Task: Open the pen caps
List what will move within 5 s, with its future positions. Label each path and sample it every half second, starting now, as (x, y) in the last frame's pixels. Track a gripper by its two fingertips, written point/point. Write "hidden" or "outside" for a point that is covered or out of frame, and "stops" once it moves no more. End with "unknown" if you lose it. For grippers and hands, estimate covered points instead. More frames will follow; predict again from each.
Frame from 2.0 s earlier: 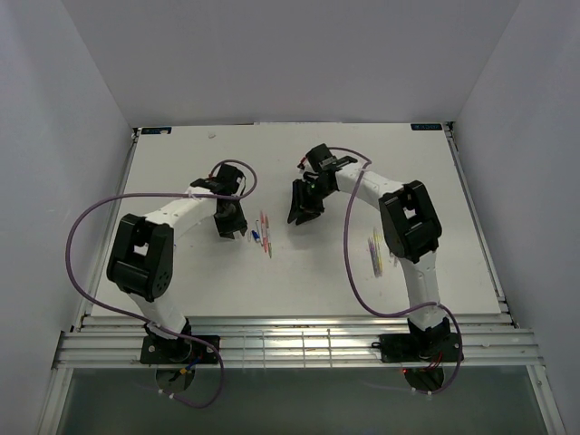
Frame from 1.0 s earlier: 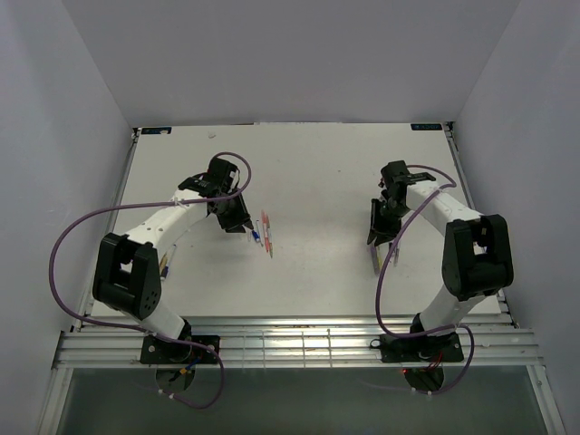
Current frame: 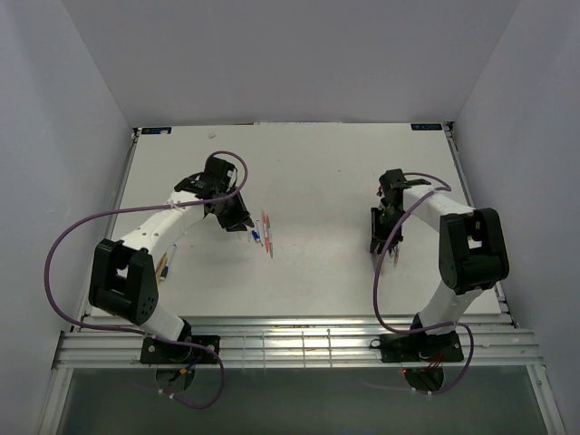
purple highlighter pen: (373, 256) (361, 243) (342, 233) (296, 234) (292, 233) (290, 233) (288, 232) (284, 229) (277, 245) (282, 248) (287, 238)
purple pen cap: hidden hidden (341, 220) (292, 220) (287, 220) (286, 220) hidden hidden (271, 179) (255, 196) (240, 218)
robot's left gripper: (247, 228)/(253, 225) (247, 230)/(253, 227) (267, 217)/(272, 214) (282, 216)/(288, 212) (284, 220)/(291, 215) (286, 222)/(290, 219) (286, 220)/(287, 220) (277, 212)/(277, 212) (272, 192)/(273, 191) (255, 191)/(256, 190) (235, 222)/(236, 222)
robot's right gripper: (372, 251)/(378, 252) (370, 262)/(372, 262) (335, 225)/(336, 225) (295, 236)/(296, 236) (290, 234)/(291, 234) (287, 233)/(288, 233) (288, 235)/(289, 235) (283, 228)/(284, 228) (277, 256)/(278, 256) (280, 248)/(281, 248) (289, 239)/(290, 239)

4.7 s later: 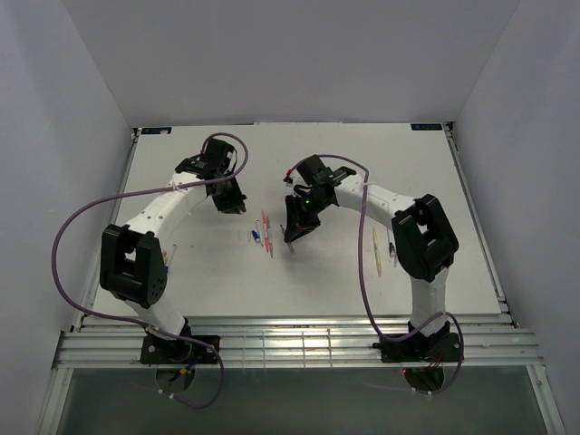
purple highlighter pen: (287, 239) (287, 237) (287, 234) (283, 233) (279, 234) (274, 235) stops
purple pen cap: (242, 211) (237, 224) (234, 235) (236, 239) stops
yellow highlighter pen: (377, 252) (377, 252) (377, 252) (377, 252) (377, 252) (377, 252) (377, 252) (377, 252) (377, 252) (364, 246) (333, 232)
robot's left gripper: (242, 210)/(243, 210) (232, 231)/(233, 231) (233, 237)/(234, 237) (234, 239)/(238, 238) (233, 241)/(240, 238) (233, 242)/(242, 239) (236, 232)/(245, 228) (239, 227)/(248, 223) (240, 227)/(249, 222) (244, 226)/(252, 222) (267, 218)/(274, 213)
robot's right gripper: (286, 241)/(288, 241) (289, 236)/(290, 236) (286, 234)/(287, 234) (283, 232)/(285, 232) (280, 232)/(284, 232) (281, 226)/(287, 227) (343, 218)/(349, 219) (372, 240)/(378, 241) (375, 248)/(380, 248) (374, 250)/(375, 250) (317, 205)/(318, 205)

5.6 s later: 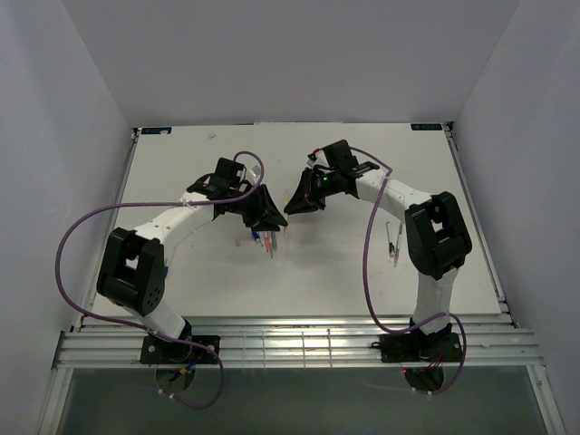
yellow highlighter pen: (286, 214) (285, 213) (285, 215) (278, 217) (275, 215) (287, 194) (293, 216) (289, 233) (289, 235) (288, 237) (283, 239)
robot's left gripper: (281, 228)/(287, 224) (288, 235)/(294, 231) (290, 238)/(291, 237) (287, 240)/(288, 240) (280, 238)/(281, 237) (281, 249)/(282, 248) (254, 245)/(256, 245) (233, 246)/(234, 246) (230, 246)/(231, 246) (231, 242)/(236, 241) (231, 243)/(237, 240)
robot's right gripper: (285, 211)/(286, 212) (283, 209)/(284, 210) (283, 213)/(284, 213) (276, 224)/(277, 224) (272, 219)/(272, 219) (286, 178)/(287, 178) (295, 225)/(295, 225) (289, 240)/(289, 240) stops

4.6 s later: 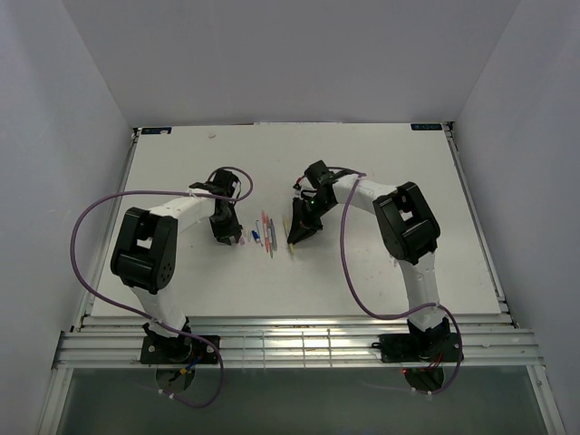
white marker with black tip: hidden hidden (390, 240) (390, 240) (390, 240) (389, 240) (377, 238) (326, 211) (290, 212) (285, 211) (282, 210)
black marker cap: hidden hidden (391, 250) (391, 250) (391, 250) (390, 250) (377, 248) (326, 222) (291, 223) (287, 224) hidden
robot's left gripper: (231, 243)/(236, 241) (231, 243)/(237, 240) (233, 241)/(240, 239) (237, 230)/(245, 226) (240, 227)/(248, 223) (241, 227)/(249, 222) (242, 226)/(249, 222) (261, 216)/(268, 212) (276, 219)/(283, 216) (282, 225)/(289, 222) (284, 230)/(291, 227)
robot's right gripper: (289, 243)/(290, 243) (283, 242)/(290, 244) (299, 223)/(305, 226) (375, 211)/(382, 214) (389, 223)/(396, 225) (386, 233)/(391, 235) (380, 235)/(381, 235) (328, 197)/(329, 197) (286, 209)/(287, 210) (284, 207)/(285, 207) (283, 206)/(284, 207)

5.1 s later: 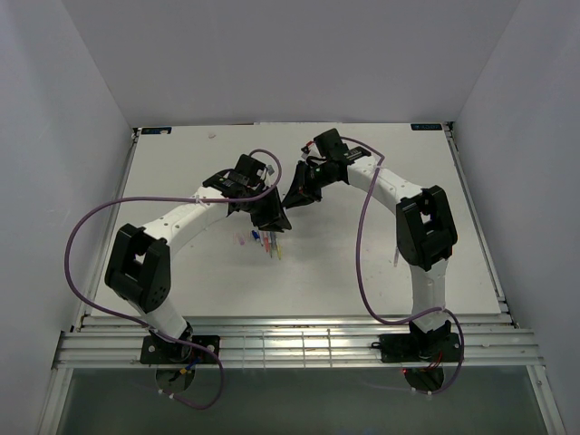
white marker with black tip: (282, 210) (281, 210) (279, 205) (277, 200) (280, 204) (284, 203) (286, 201) (316, 170) (307, 199) (296, 221) (294, 226)
robot's left gripper: (284, 230)/(290, 227) (285, 229)/(289, 228) (283, 228)/(286, 226) (279, 216)/(282, 215) (280, 221)/(283, 220) (285, 224)/(288, 223) (286, 220)/(289, 219) (289, 265)/(292, 264) (248, 240)/(251, 239) (234, 243)/(238, 241) (223, 243)/(226, 242)
robot's right gripper: (282, 206)/(283, 207) (281, 207)/(282, 207) (278, 204)/(279, 204) (278, 192)/(279, 193) (281, 197)/(282, 198) (286, 199)/(286, 199) (288, 194)/(288, 194) (328, 156)/(328, 157) (304, 199)/(305, 199) (293, 218)/(294, 219) (295, 226)/(295, 226)

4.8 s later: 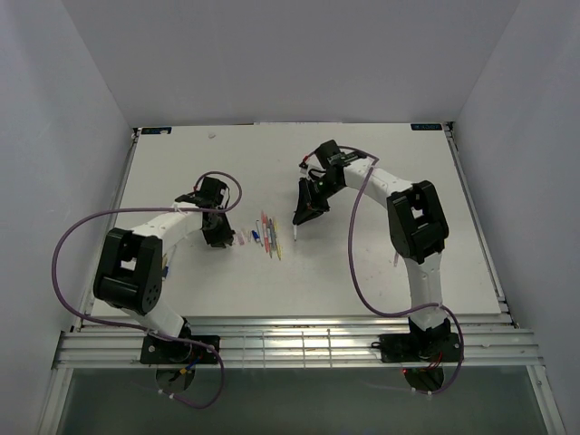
white marker with black tip: (295, 226) (292, 226) (288, 231) (288, 233) (283, 233) stops
slim grey and white pen: (398, 244) (398, 244) hidden hidden hidden (398, 244) (398, 244) (398, 244) (384, 242) (333, 211) (296, 203)
robot's left gripper: (226, 244)/(229, 243) (226, 240)/(229, 239) (230, 239)/(234, 237) (231, 241)/(237, 238) (228, 246)/(236, 242) (228, 239)/(237, 234) (237, 229)/(246, 224) (239, 232)/(248, 227) (239, 234)/(248, 230) (260, 229)/(268, 225) (279, 228)/(287, 224)
robot's right gripper: (294, 223)/(295, 224) (292, 223)/(293, 223) (288, 228)/(289, 228) (287, 231)/(289, 231) (284, 225)/(288, 225) (304, 211)/(310, 212) (395, 214)/(402, 219) (398, 238)/(405, 242) (387, 245)/(388, 246) (329, 198)/(330, 198) (291, 209)/(292, 209)

